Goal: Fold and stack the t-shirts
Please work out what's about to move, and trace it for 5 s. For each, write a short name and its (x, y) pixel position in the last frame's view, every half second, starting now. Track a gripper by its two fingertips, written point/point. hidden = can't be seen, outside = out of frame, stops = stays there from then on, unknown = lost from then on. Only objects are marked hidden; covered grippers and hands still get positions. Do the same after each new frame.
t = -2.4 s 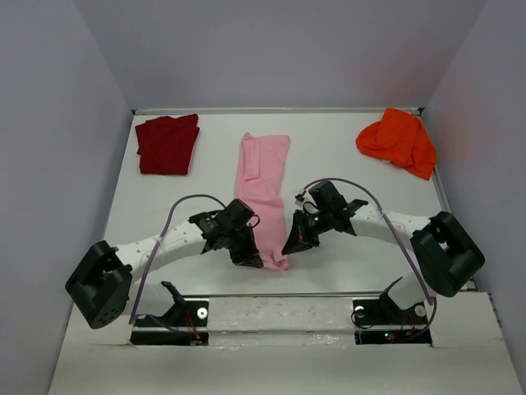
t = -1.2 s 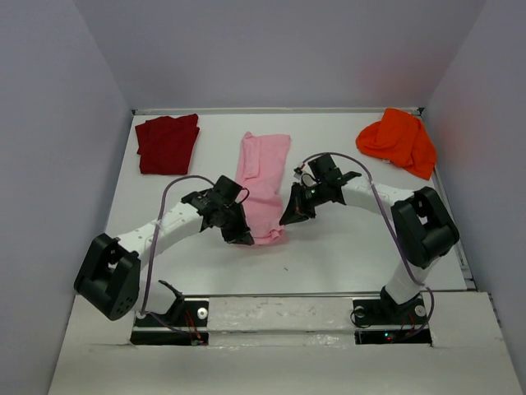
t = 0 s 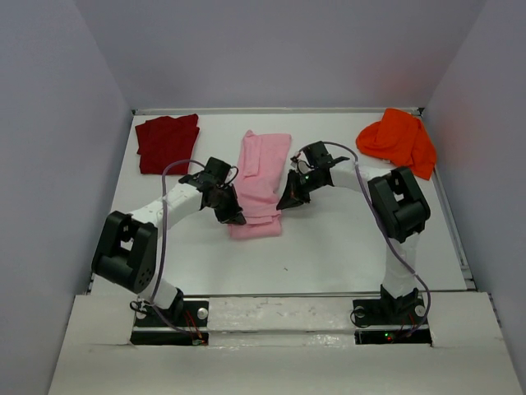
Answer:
pink t-shirt: (260, 186) (261, 181) (265, 170) (264, 171) (264, 171) (264, 171) (263, 171) (265, 178) (269, 191) (271, 197) (271, 197)
left gripper: (246, 222)/(244, 224) (245, 218)/(243, 220) (247, 203)/(244, 206) (251, 201)/(238, 206) (254, 198)/(234, 206) (253, 196)/(232, 204) (251, 196)/(230, 205) (249, 202)/(228, 211) (248, 206)/(228, 217) (255, 213)/(237, 226) (267, 222)/(251, 238)
right gripper: (276, 207)/(278, 209) (277, 205)/(279, 207) (278, 203)/(283, 207) (277, 200)/(282, 204) (271, 201)/(277, 205) (262, 209)/(264, 210) (256, 212)/(257, 214) (258, 225)/(260, 226) (271, 239)/(273, 241) (276, 245)/(278, 247) (276, 245)/(277, 246)

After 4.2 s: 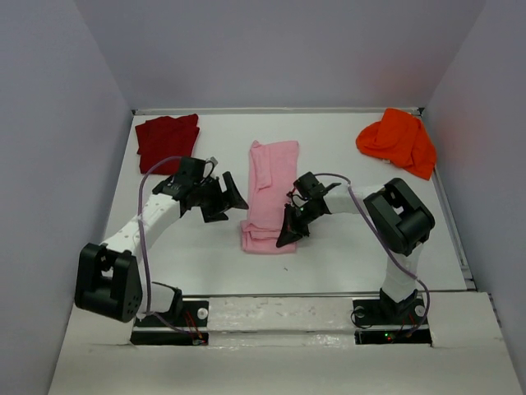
left gripper: (248, 208)/(228, 219) (260, 217)/(243, 231) (271, 225)/(257, 243) (277, 226)/(263, 246) (282, 214)/(268, 232) (281, 202)/(266, 218) (269, 189)/(254, 206) (271, 205)/(258, 224) (273, 216)/(259, 236) (282, 198)/(267, 218) (279, 188)/(268, 207)

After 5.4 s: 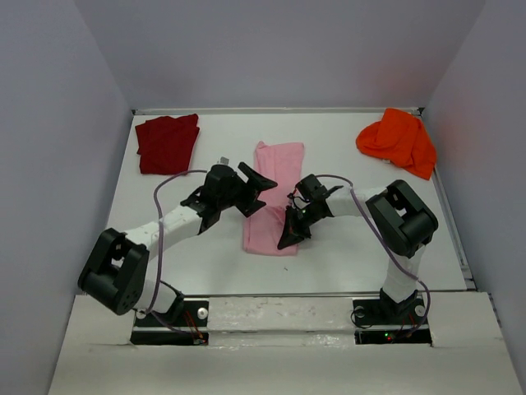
pink t-shirt: (275, 198) (275, 198) (275, 198) (276, 198) (276, 198) (266, 196) (262, 196) stops
left gripper: (278, 184)/(266, 203) (265, 232)/(263, 234) (265, 239)/(264, 241) (271, 243)/(269, 245) (273, 244)/(271, 246) (273, 245)/(271, 248) (273, 246)/(271, 249) (273, 246)/(271, 249) (271, 246)/(269, 248) (270, 241)/(267, 245) (266, 212)/(253, 222)
right gripper: (277, 248)/(279, 249) (277, 248)/(279, 249) (277, 247)/(279, 249) (280, 235)/(282, 237) (284, 226)/(287, 228) (294, 197)/(296, 198) (292, 192)/(294, 193) (281, 199)/(282, 201) (268, 211)/(270, 213) (269, 206)/(272, 208) (278, 185)/(290, 192)

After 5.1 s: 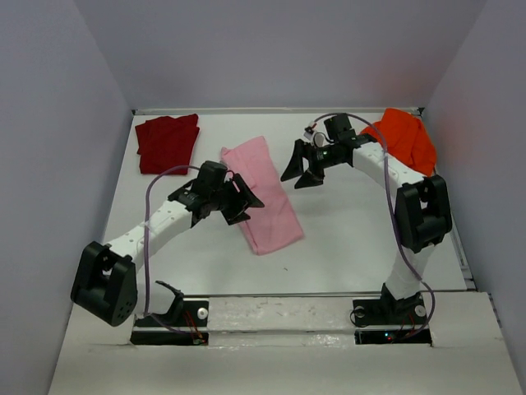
pink t-shirt: (261, 195) (261, 195) (261, 195) (261, 195) (262, 193) (262, 192) (261, 192) (263, 192) (270, 196) (280, 204) (280, 205)
left gripper: (265, 206)/(251, 217) (257, 244)/(238, 262) (259, 242)/(243, 263) (267, 241)/(255, 259) (273, 238)/(263, 253) (274, 239)/(266, 251) (274, 243)/(269, 250) (275, 245)/(273, 248) (273, 245)/(270, 248) (271, 245)/(269, 248) (269, 241)/(267, 245)
right gripper: (280, 180)/(294, 188) (293, 217)/(309, 225) (296, 221)/(310, 231) (295, 221)/(308, 232) (294, 221)/(307, 231) (296, 224)/(306, 231) (299, 227)/(305, 230) (302, 226)/(305, 228) (310, 226)/(312, 228) (313, 228)/(315, 229) (308, 215)/(310, 216)

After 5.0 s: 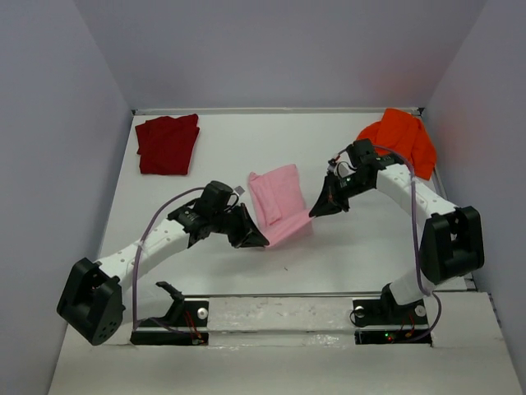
pink t-shirt: (280, 205) (280, 204) (280, 203) (279, 203) (278, 199) (277, 195) (278, 186) (280, 177) stops
left gripper: (270, 243)/(267, 246) (264, 228)/(262, 231) (264, 224)/(261, 226) (263, 239)/(261, 242) (259, 215)/(258, 219) (255, 189)/(254, 193) (257, 171)/(256, 178) (258, 155)/(258, 166) (262, 135)/(257, 157) (284, 130)/(263, 142) (261, 167)/(236, 172)
right gripper: (308, 216)/(311, 217) (306, 207)/(308, 209) (305, 204)/(307, 206) (309, 222)/(312, 224) (305, 202)/(307, 205) (301, 180)/(302, 183) (300, 168)/(302, 171) (299, 157)/(303, 161) (300, 144)/(315, 163) (297, 155)/(316, 165) (301, 161)/(320, 168)

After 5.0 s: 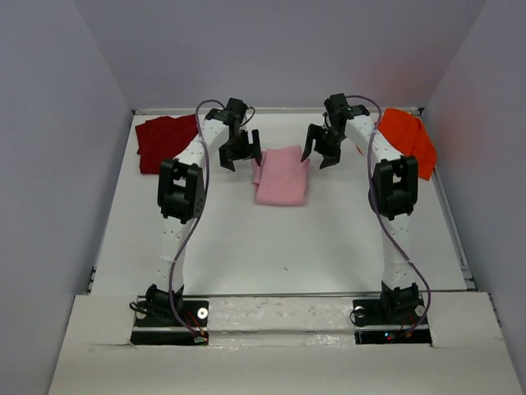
pink t-shirt: (281, 176) (281, 176) (281, 176) (281, 176) (281, 176) (281, 176) (281, 176) (280, 176) (274, 172) (268, 168) (268, 169)
left gripper: (260, 166)/(235, 171) (260, 157)/(241, 160) (264, 150)/(250, 153) (277, 152)/(261, 156) (276, 157)/(262, 161) (273, 158)/(262, 161) (272, 160)/(264, 162) (270, 160)/(267, 161) (267, 155)/(264, 155) (264, 149)/(262, 150) (261, 152)/(258, 153)
right gripper: (301, 161)/(320, 169) (299, 158)/(317, 166) (298, 157)/(315, 164) (298, 157)/(314, 163) (298, 154)/(312, 160) (300, 156)/(309, 159) (302, 157)/(305, 158) (302, 156)/(304, 157) (295, 148)/(297, 149) (289, 140)/(291, 141) (284, 143)/(285, 145)

